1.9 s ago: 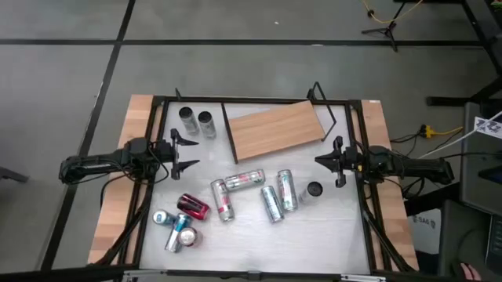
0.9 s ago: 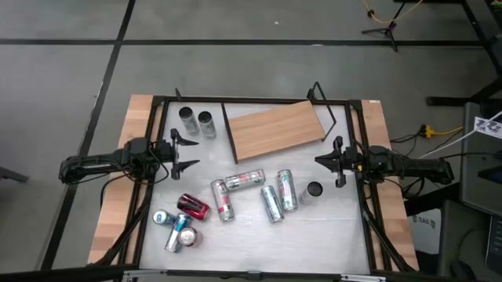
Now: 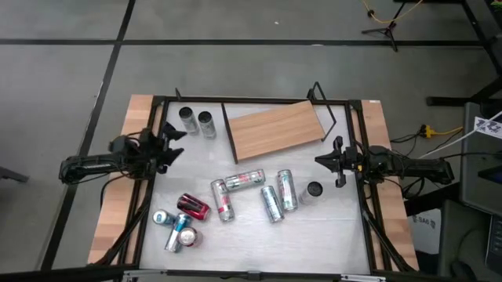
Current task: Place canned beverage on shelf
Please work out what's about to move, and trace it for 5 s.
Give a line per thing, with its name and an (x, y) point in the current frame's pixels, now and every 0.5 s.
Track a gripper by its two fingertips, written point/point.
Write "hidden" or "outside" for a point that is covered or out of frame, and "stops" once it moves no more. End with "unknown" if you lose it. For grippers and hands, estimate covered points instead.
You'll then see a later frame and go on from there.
robot's left gripper: (187, 133)/(183, 148) (173, 106)/(174, 117) (187, 88)/(197, 98) (193, 73)/(202, 85) (181, 95)/(186, 108) (180, 100)/(181, 113) (184, 104)/(185, 117) (186, 106)/(187, 119) (185, 114)/(186, 126) (186, 113)/(189, 124) (181, 115)/(185, 124)

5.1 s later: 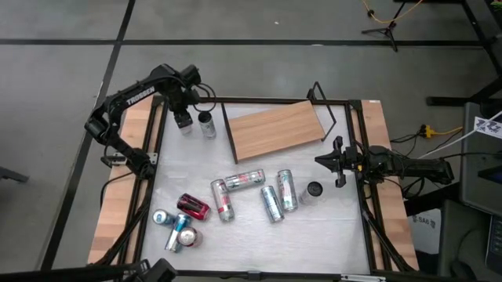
clear jar with black lid: (184, 121) (191, 101) (202, 87) (231, 96) (240, 106) (239, 112) stops
robot's left gripper: (180, 114)/(184, 123) (182, 98)/(188, 107) (187, 79)/(195, 88) (222, 90)/(230, 99) (233, 100)/(240, 108) (232, 106)/(240, 113) (228, 107)/(236, 115) (228, 107)/(236, 115) (229, 106)/(238, 115) (233, 104)/(242, 113) (233, 104)/(242, 113)

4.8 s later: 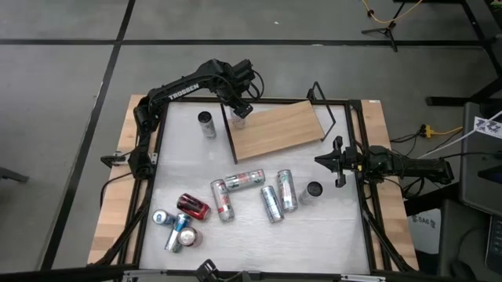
robot's left gripper: (233, 104)/(242, 113) (233, 104)/(242, 113) (233, 105)/(242, 114) (233, 105)/(242, 114) (233, 105)/(242, 113) (233, 105)/(242, 114) (233, 105)/(242, 113) (232, 104)/(244, 115) (230, 99)/(242, 110) (215, 92)/(226, 105) (196, 101)/(206, 118)
robot's right gripper: (315, 160)/(315, 159) (315, 160)/(315, 159) (315, 160)/(315, 159) (315, 160)/(315, 159) (315, 160)/(315, 159) (315, 160)/(315, 159) (315, 160)/(315, 159) (315, 160)/(315, 159) (320, 155)/(320, 153) (344, 143)/(344, 142) (347, 141)/(346, 140)

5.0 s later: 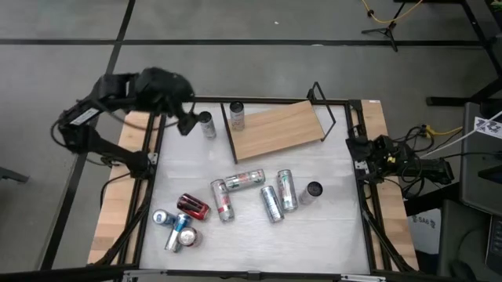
clear jar with black lid: (311, 193) (311, 193) (311, 193) (311, 193) (311, 193) (311, 193) (311, 193) (311, 193) (311, 193) (311, 193) (299, 181)
robot's left gripper: (196, 101)/(206, 118) (203, 127)/(207, 145) (205, 135)/(208, 153) stops
robot's right gripper: (347, 141)/(346, 140) (355, 141)/(348, 128) (338, 136)/(333, 122) (303, 154)/(304, 141) (295, 193)/(298, 177) (309, 198)/(315, 182) (315, 198)/(320, 182) (313, 199)/(319, 184) (309, 200)/(315, 185) (308, 198)/(313, 186) (298, 182)/(301, 169)

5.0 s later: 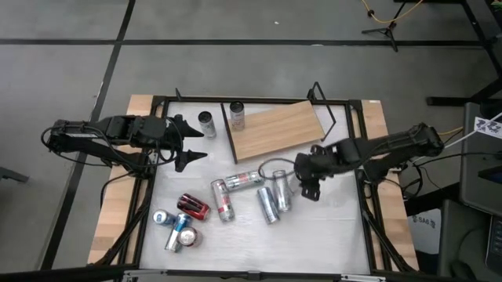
clear jar with black lid: (300, 183) (286, 151) (276, 128) (266, 117) (258, 112) (255, 113) stops
blue and silver can: (268, 205) (258, 209) (247, 213) (238, 215) stops
robot's right gripper: (299, 184)/(302, 171) (289, 151)/(291, 138) (278, 127)/(280, 115) (268, 117)/(269, 106) (259, 114)/(260, 102) (258, 115)/(258, 103) (256, 115)/(256, 104) (255, 115)/(256, 103) (254, 116)/(255, 101) (255, 116)/(255, 101) (263, 108)/(264, 91)

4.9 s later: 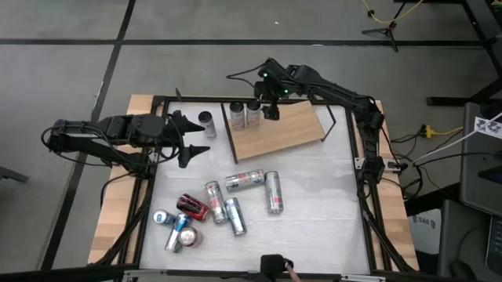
clear jar with black lid: (207, 125) (207, 125) (207, 125) (207, 125) (207, 125) (207, 125) (207, 125) (207, 125) (207, 125) (204, 118) (200, 112)
robot's left gripper: (206, 129)/(210, 147) (212, 131)/(216, 147) (208, 117)/(218, 129) (195, 104)/(207, 115) (200, 110)/(211, 121) (199, 110)/(212, 121) (199, 115)/(211, 126) (200, 117)/(212, 125) (201, 118)/(209, 124) (193, 112)/(203, 115) (182, 107)/(191, 107)
robot's right gripper: (261, 109)/(263, 93) (276, 103)/(279, 86) (281, 121)/(282, 103) (278, 142)/(276, 123) (278, 142)/(276, 123) (278, 142)/(276, 123) (278, 142)/(276, 123) (278, 142)/(276, 123) (278, 142)/(276, 123) (267, 129)/(269, 110) (255, 114)/(261, 95)

